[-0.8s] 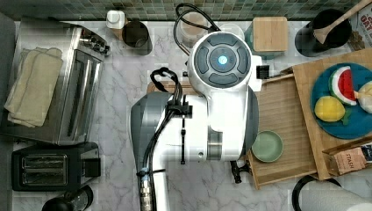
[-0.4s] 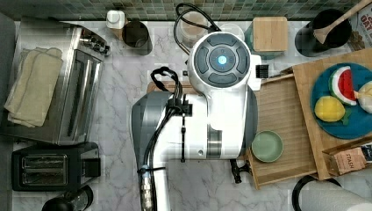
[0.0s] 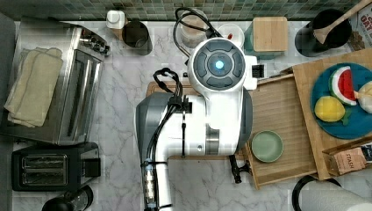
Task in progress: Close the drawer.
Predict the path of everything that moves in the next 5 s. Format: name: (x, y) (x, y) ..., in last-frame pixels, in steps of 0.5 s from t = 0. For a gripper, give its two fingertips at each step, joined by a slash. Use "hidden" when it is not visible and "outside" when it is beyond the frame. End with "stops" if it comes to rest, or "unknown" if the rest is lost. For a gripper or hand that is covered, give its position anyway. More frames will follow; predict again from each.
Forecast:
wooden drawer with black handle: (274, 131) (274, 131) (274, 131) (274, 131) (274, 131) (274, 131) (275, 131) (281, 129) (297, 125) (314, 120) (325, 117)
small green bowl: (267, 146) (267, 146) (267, 146) (267, 146) (267, 146) (267, 146) (268, 146) (275, 145) (291, 141) hidden hidden
gripper: (209, 83)/(204, 79) (204, 90)/(199, 88) (190, 100)/(185, 100) (188, 106)/(183, 107) (196, 127)/(191, 129) (205, 136)/(201, 137) (218, 133)/(214, 135) (231, 129)/(227, 131) (246, 126)/(242, 127) (276, 120)/(272, 122) (285, 118)/(280, 119)

